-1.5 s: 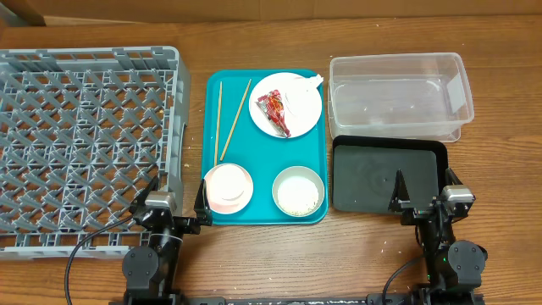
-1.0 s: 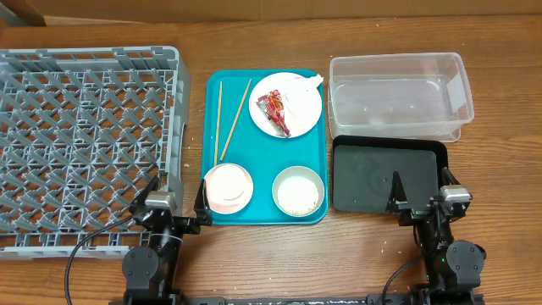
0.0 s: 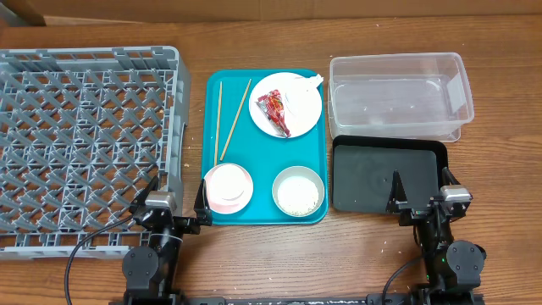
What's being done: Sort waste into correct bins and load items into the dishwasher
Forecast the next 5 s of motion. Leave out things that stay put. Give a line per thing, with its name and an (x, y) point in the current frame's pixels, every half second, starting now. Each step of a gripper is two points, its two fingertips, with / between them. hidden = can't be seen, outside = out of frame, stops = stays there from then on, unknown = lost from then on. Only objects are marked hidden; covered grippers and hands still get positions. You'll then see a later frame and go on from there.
white cup: (227, 184) (227, 184) (227, 184) (227, 184) (227, 184) (227, 184) (227, 184) (235, 178) (245, 170) (255, 163) (289, 158)
robot's left gripper: (158, 178)/(202, 180) (148, 180)/(193, 178) (175, 170)/(215, 181) (187, 171)/(226, 179) (190, 159)/(229, 170) (156, 187)/(201, 172) (112, 189)/(168, 174) (113, 194)/(169, 179) (114, 199)/(170, 183) (121, 189)/(177, 178) (227, 143)/(249, 150)
robot's right gripper: (397, 173)/(444, 171) (392, 172)/(430, 172) (370, 188)/(400, 176) (377, 182)/(414, 185) (372, 173)/(410, 189) (302, 192)/(340, 182) (254, 190)/(286, 181) (240, 183)/(258, 178) (248, 182)/(250, 181) (269, 168)/(269, 168) (315, 150)/(316, 150)

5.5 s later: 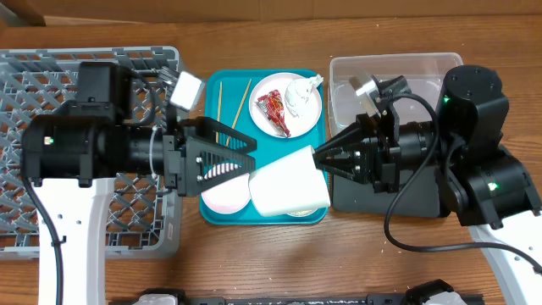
white cup: (289, 183) (289, 167) (281, 163) (274, 158) (274, 153) (218, 132) (156, 176) (121, 220) (114, 218) (117, 214) (122, 211)
robot's left gripper: (255, 143)/(252, 160) (276, 163)/(273, 181) (274, 164)/(275, 181) (274, 159)/(275, 180) (274, 154)/(275, 173) (202, 147)/(220, 147) (124, 183)/(154, 167) (110, 236)/(136, 214) (98, 243)/(121, 214) (105, 234)/(127, 203) (119, 209)/(135, 187)
robot's right gripper: (309, 158)/(309, 158) (302, 144)/(302, 144) (292, 143)/(292, 142) (292, 141)/(292, 141) (292, 143)/(292, 140) (329, 141)/(339, 137) (360, 188)/(396, 196) (367, 192)/(405, 199) stops

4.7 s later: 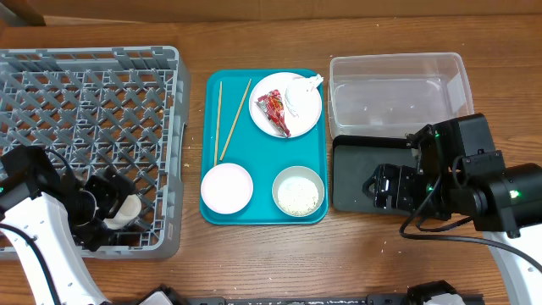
robot's left gripper: (114, 231)/(139, 191) (135, 197)/(135, 197) (125, 212)/(125, 212) (116, 214)/(116, 214) (129, 204)/(129, 203) (119, 206)/(119, 206) (132, 211)/(132, 211) (118, 216)/(118, 216) (110, 213)/(113, 210) (105, 213)/(106, 213) (108, 219)/(108, 219)

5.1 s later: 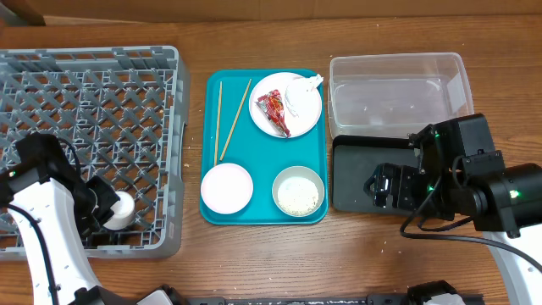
red wrapper: (274, 111) (274, 111) (274, 111) (274, 111) (274, 111) (274, 111) (274, 111) (293, 107) (326, 101) (359, 95) (360, 102)
robot's left gripper: (109, 219)/(109, 219) (111, 188)/(111, 188) (113, 214)/(113, 213) (103, 208)/(107, 203) (171, 160)/(193, 161) (172, 160)/(215, 167) stops
robot's right gripper: (368, 192)/(413, 200) (368, 192)/(413, 199) (368, 192)/(413, 200) (368, 191)/(413, 199) (353, 183)/(394, 186) (306, 153)/(335, 149) (284, 121)/(310, 116) (286, 132)/(287, 132) (317, 90)/(317, 90) (358, 96)/(376, 98) (303, 92)/(322, 89)

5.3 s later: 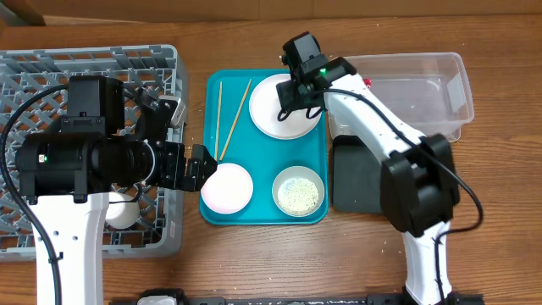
crumpled white napkin: hidden hidden hidden (350, 75) (380, 103) (390, 100) stops
grey bowl: (298, 191) (298, 191) (298, 191) (298, 191) (298, 191) (298, 191) (298, 191) (298, 191) (302, 187) (332, 173) (359, 165)
white rice: (298, 196) (298, 196) (298, 196) (298, 196) (298, 196) (298, 196) (298, 196) (298, 196) (305, 193) (339, 180) (371, 178)
robot's right gripper: (288, 101)/(310, 95) (301, 107)/(303, 107) (302, 94)/(302, 94) (375, 77)/(376, 77) (366, 100)/(390, 103) (297, 187)/(324, 182) (282, 200)/(299, 196) (273, 193)/(285, 191) (285, 193)/(285, 193) (317, 162)/(317, 162) (372, 150)/(372, 150)

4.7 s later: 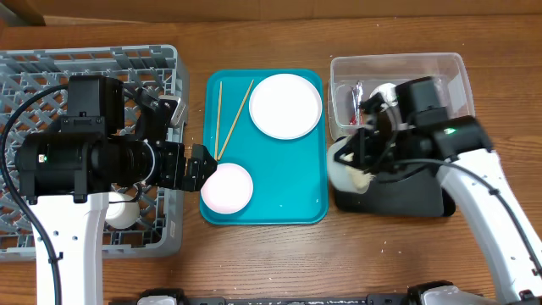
grey bowl: (351, 165) (364, 164) (381, 163) (390, 160) (386, 164) (382, 165) (362, 166) (333, 168) (303, 170) (294, 176) (291, 176)
white rice: (359, 174) (378, 182) (390, 185) (396, 185) (400, 186) (400, 186) (400, 186) (396, 182) (392, 178) stops
robot's right gripper: (341, 158)/(341, 158) (376, 158)/(376, 158) (387, 153)/(387, 153) (395, 155)/(395, 155) (394, 154)/(394, 154) (386, 160)/(386, 160) (361, 163)/(361, 163) (300, 179)/(300, 179) (283, 175)/(283, 175) (281, 188)/(294, 182) (283, 176)/(326, 154)

